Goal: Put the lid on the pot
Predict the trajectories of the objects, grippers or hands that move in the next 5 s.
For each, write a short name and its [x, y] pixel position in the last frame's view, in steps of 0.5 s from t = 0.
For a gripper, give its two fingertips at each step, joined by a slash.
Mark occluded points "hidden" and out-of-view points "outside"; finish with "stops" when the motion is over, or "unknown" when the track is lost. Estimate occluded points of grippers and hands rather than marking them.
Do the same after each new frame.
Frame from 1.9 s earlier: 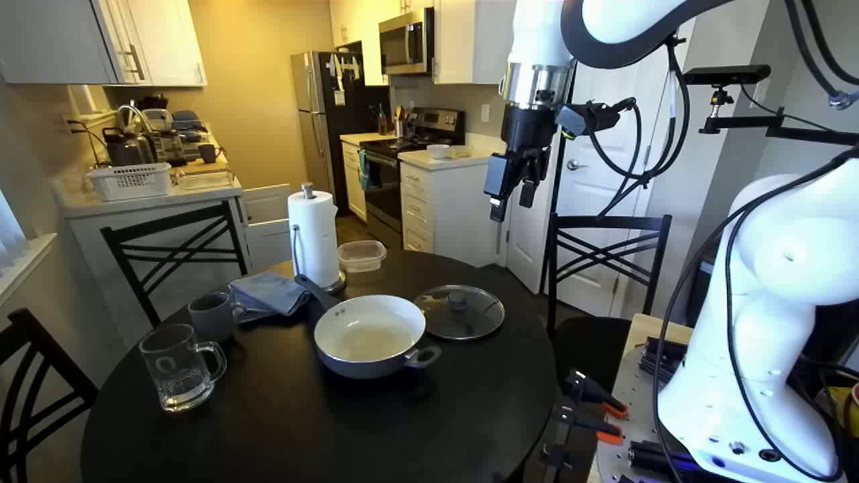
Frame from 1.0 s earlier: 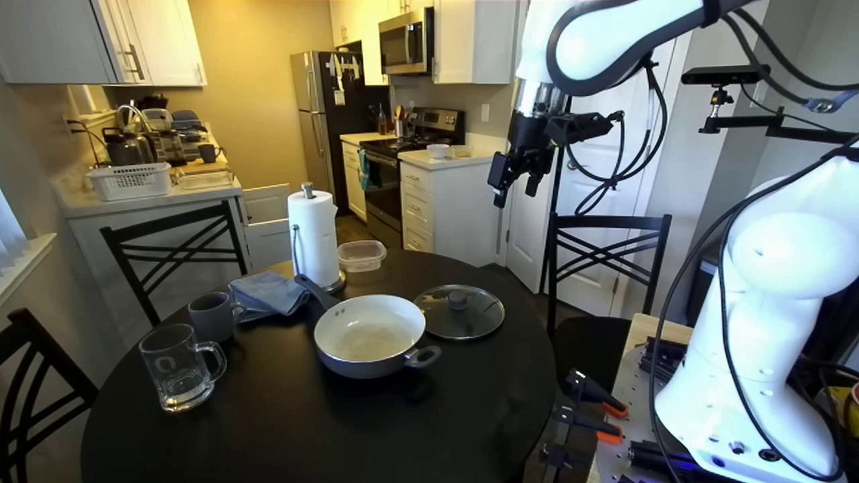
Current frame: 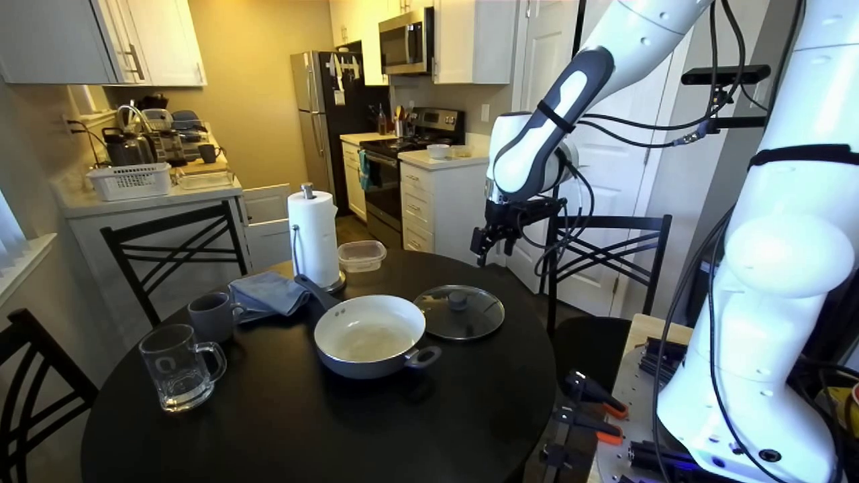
gripper: [507, 255]/[482, 265] [504, 255]/[479, 265] [499, 253]/[474, 261] [479, 273]/[458, 281] [471, 285]/[452, 296] [462, 286]/[444, 297] [464, 290]/[445, 301] [463, 291]/[445, 302] [462, 291]/[444, 302] [466, 297]/[446, 307] [467, 299]/[446, 310]

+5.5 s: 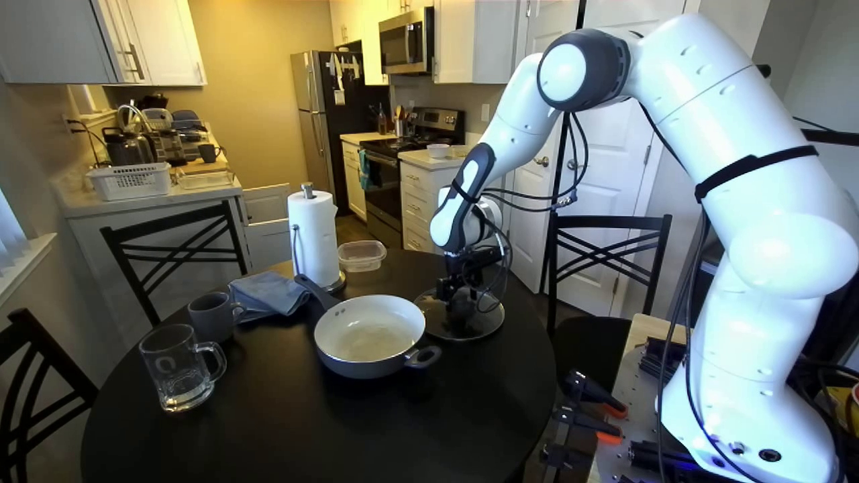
glass lid with gray knob: [458, 311] [458, 312] [458, 313] [458, 313] [458, 313] [460, 303] [461, 292] [440, 299] [416, 308] [391, 317] [372, 330]
gripper: [473, 300]/[450, 311] [470, 298]/[447, 310] [474, 293]/[450, 304] [467, 299]/[453, 306] [467, 300]/[453, 306] [470, 290]/[456, 296] [472, 278]/[457, 284] [460, 277]/[447, 285] [427, 281]/[415, 292] [398, 296]/[386, 309] [379, 307]/[368, 321]

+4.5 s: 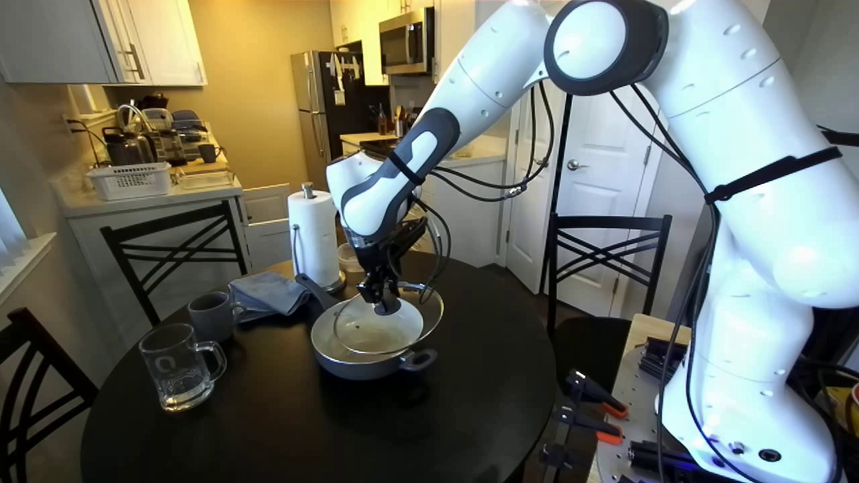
glass lid with gray knob: [389, 318] [370, 331] [365, 333] [364, 331] [361, 327] [361, 325] [361, 323] [360, 322] [357, 329] [357, 334] [359, 336]
gripper: [396, 297]/[385, 310] [379, 307]/[367, 322] [374, 309]/[363, 324] [371, 307]/[359, 321] [369, 304]/[357, 318] [363, 298]/[351, 312] [366, 296]/[354, 310] [371, 301]/[359, 315] [369, 306]/[358, 320] [366, 311]/[356, 325] [370, 313]/[359, 327]

